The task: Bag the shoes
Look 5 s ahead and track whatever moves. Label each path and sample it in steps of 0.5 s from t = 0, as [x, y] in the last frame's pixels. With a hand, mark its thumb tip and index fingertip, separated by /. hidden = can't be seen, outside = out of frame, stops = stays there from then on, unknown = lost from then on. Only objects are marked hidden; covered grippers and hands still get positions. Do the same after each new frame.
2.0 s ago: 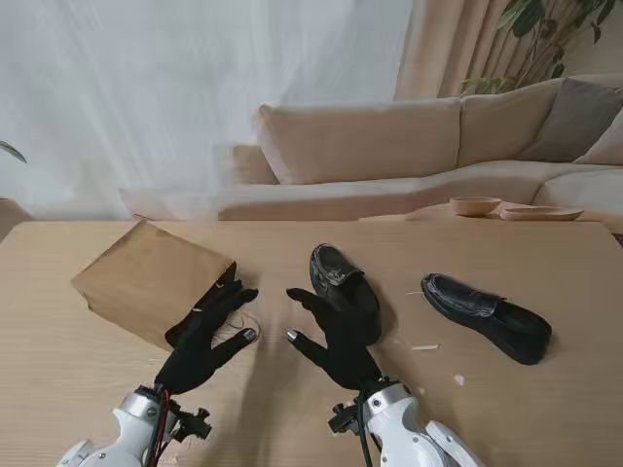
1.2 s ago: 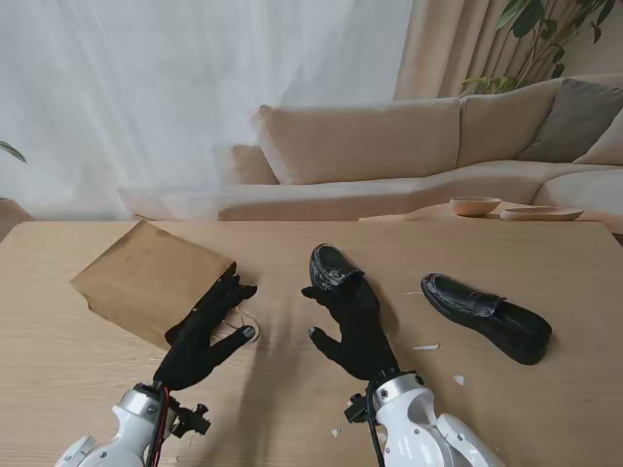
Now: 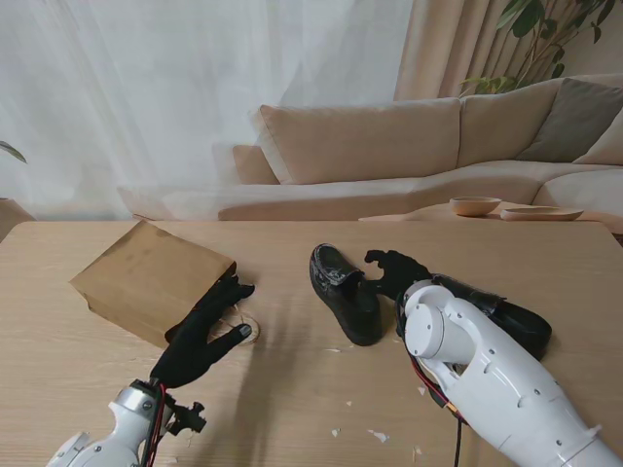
black leather loafer: [346, 294] [346, 294] [353, 291] [363, 293] [399, 314] [439, 327] [455, 336] [457, 331] stops
black leather loafer: [487, 317] [487, 317] [487, 317] [487, 317] [487, 317] [487, 317] [487, 317] [489, 312] [494, 306] stops
right hand: [361, 284]/[367, 259] [354, 277]/[360, 253] [359, 276]/[354, 261] [373, 282]/[365, 265] [413, 304]/[407, 287] [455, 317]/[451, 298] [471, 326]/[467, 306] [476, 322]/[471, 303] [480, 315]/[477, 295] [483, 317]/[481, 297] [504, 332]/[500, 301]

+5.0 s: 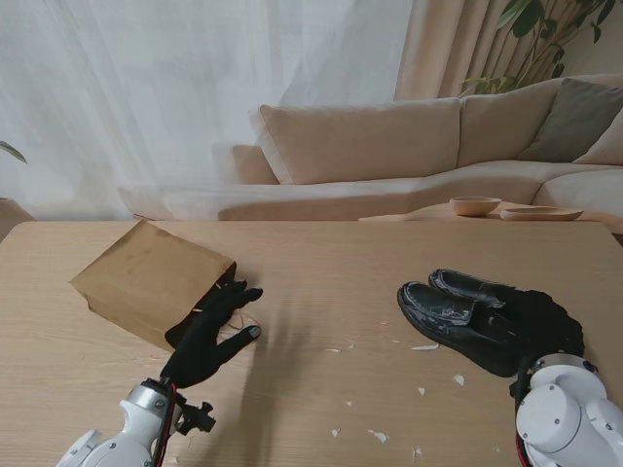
black leather loafer: [459, 328] [459, 328] [459, 328] [459, 328] [459, 328] [459, 328] [459, 328] [459, 328] [456, 326] [446, 318] [429, 312]
black leather loafer: [496, 306] [496, 306] [496, 306] [496, 306] [492, 303] [481, 297] [481, 297] [478, 297] [471, 295] [458, 286] [445, 278]
right hand: [504, 332]/[500, 301] [522, 339]/[512, 305] [521, 333]/[513, 303] [515, 329]/[512, 301] [506, 322]/[511, 295] [495, 317]/[497, 291] [494, 318]/[495, 293] [489, 317]/[491, 295] [482, 313]/[481, 294] [469, 306]/[468, 287] [455, 303]/[456, 283]

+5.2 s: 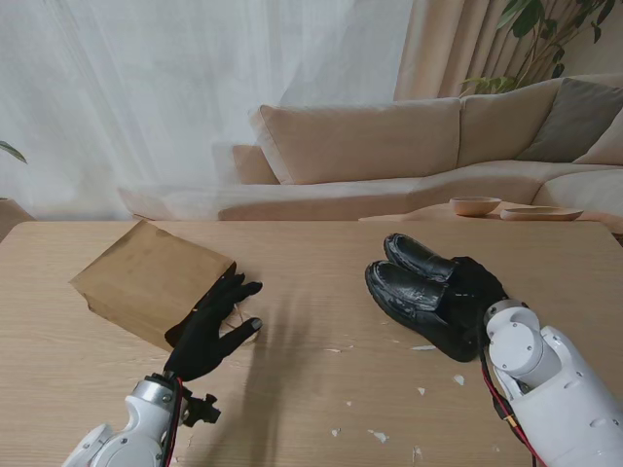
black leather loafer: [422, 309] [398, 300] [369, 302] [370, 314] [370, 313] [370, 313] [367, 322] [358, 344] [331, 354] [316, 362] [300, 357]
black leather loafer: [440, 275] [419, 264] [391, 261] [391, 272] [391, 270] [391, 270] [386, 278] [372, 299] [338, 309] [318, 316] [302, 315]
brown paper bag: [156, 286] [156, 286] [156, 286] [156, 286] [156, 286] [156, 286] [157, 286] [159, 286] [171, 287] [190, 291] [206, 295]
left hand: [259, 323]/[261, 285] [256, 310]/[259, 276] [251, 289]/[258, 260] [243, 282]/[256, 263] [236, 288]/[247, 279] [230, 292]/[239, 287] [232, 291]/[240, 285] [237, 282]/[242, 278] [245, 270]/[253, 270] [264, 270]/[271, 269] [285, 272]/[292, 273]
right hand: [450, 302]/[452, 282] [429, 297]/[432, 277] [402, 302]/[407, 279] [405, 312]/[410, 290] [405, 311]/[410, 289] [405, 311]/[410, 289] [402, 317]/[406, 295] [393, 334]/[395, 310] [363, 338]/[363, 313] [345, 340]/[344, 316] [328, 335]/[326, 311]

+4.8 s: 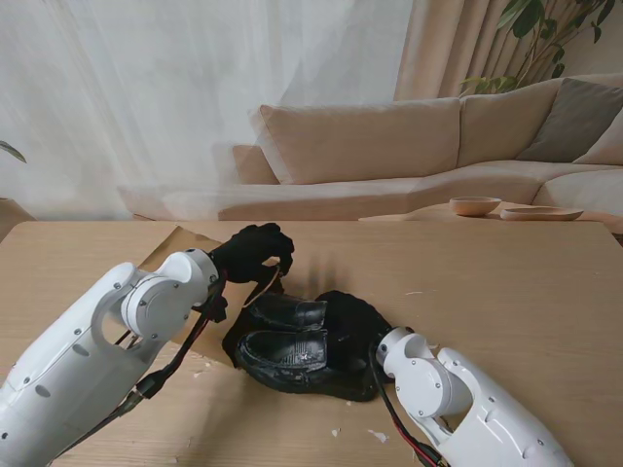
black leather loafer: [307, 364] [293, 350] [284, 347] [280, 347] hidden hidden hidden hidden hidden hidden hidden
black leather loafer: [308, 320] [296, 310] hidden hidden hidden hidden hidden hidden hidden hidden hidden
brown paper bag: [201, 294] [212, 295] [226, 300] [245, 308] [258, 313] [257, 311] [251, 304] [250, 304] [249, 303] [248, 291] [246, 286]
left hand: [276, 270]/[283, 271] [294, 273]/[301, 275] [315, 275]/[322, 277] [339, 280]/[346, 281] [360, 282]/[366, 285] [373, 288]/[379, 291] [375, 286]/[380, 289] [372, 288]/[377, 292] [369, 287]/[375, 291] [370, 299]/[377, 305] [372, 297]/[379, 304]
right hand: [335, 341]/[333, 317] [321, 327]/[319, 304] [308, 324]/[305, 300] [296, 324]/[293, 300] [286, 323]/[284, 300] [278, 318]/[276, 295] [274, 310]/[272, 287] [268, 308]/[266, 285] [266, 307]/[264, 284] [262, 299]/[263, 276] [261, 294]/[263, 272]

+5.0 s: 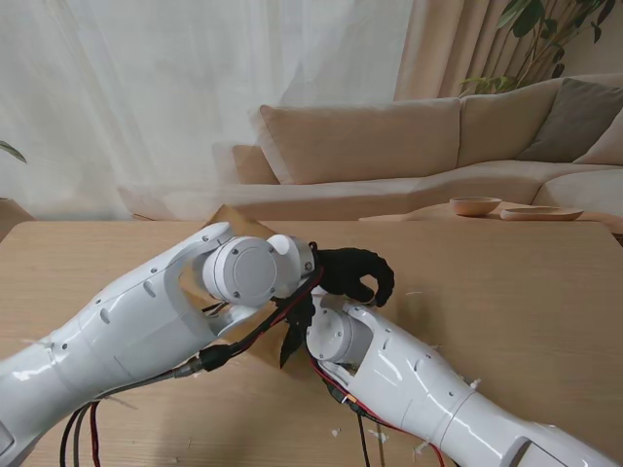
brown paper bag: [246, 285] [247, 297] [248, 303] [246, 309] [245, 311] [244, 312] [245, 313] [241, 312] [239, 312] [243, 314] [246, 314]
left hand: [372, 297]/[379, 304] [374, 298]/[382, 308] [373, 294]/[380, 302] [356, 286]/[363, 293] [347, 278]/[354, 286] [342, 272]/[350, 279] [346, 274]/[354, 281] [358, 282]/[366, 290] [358, 279]/[365, 287] [347, 272]/[355, 275] [327, 274]/[345, 263]
right hand: [261, 294]/[263, 271] [261, 301]/[261, 278] [265, 304]/[264, 280] [276, 306]/[273, 279] [290, 307]/[285, 276] [307, 310]/[301, 277] [306, 308]/[301, 275] [296, 305]/[291, 273] [285, 303]/[279, 271] [315, 308]/[311, 273] [355, 319]/[351, 287]

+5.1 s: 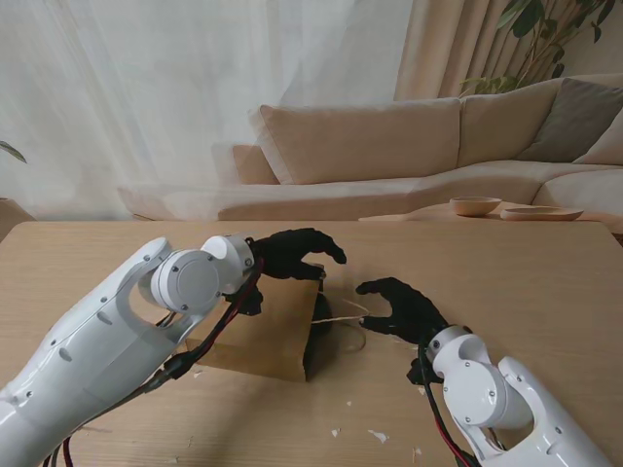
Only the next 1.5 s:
left hand: [323, 274]/[344, 261] [289, 294]/[301, 264] [272, 333]/[278, 293] [270, 339]/[271, 298]
right hand: [362, 321]/[358, 290] [370, 318]/[371, 283] [322, 318]/[326, 279] [305, 326]/[306, 286]

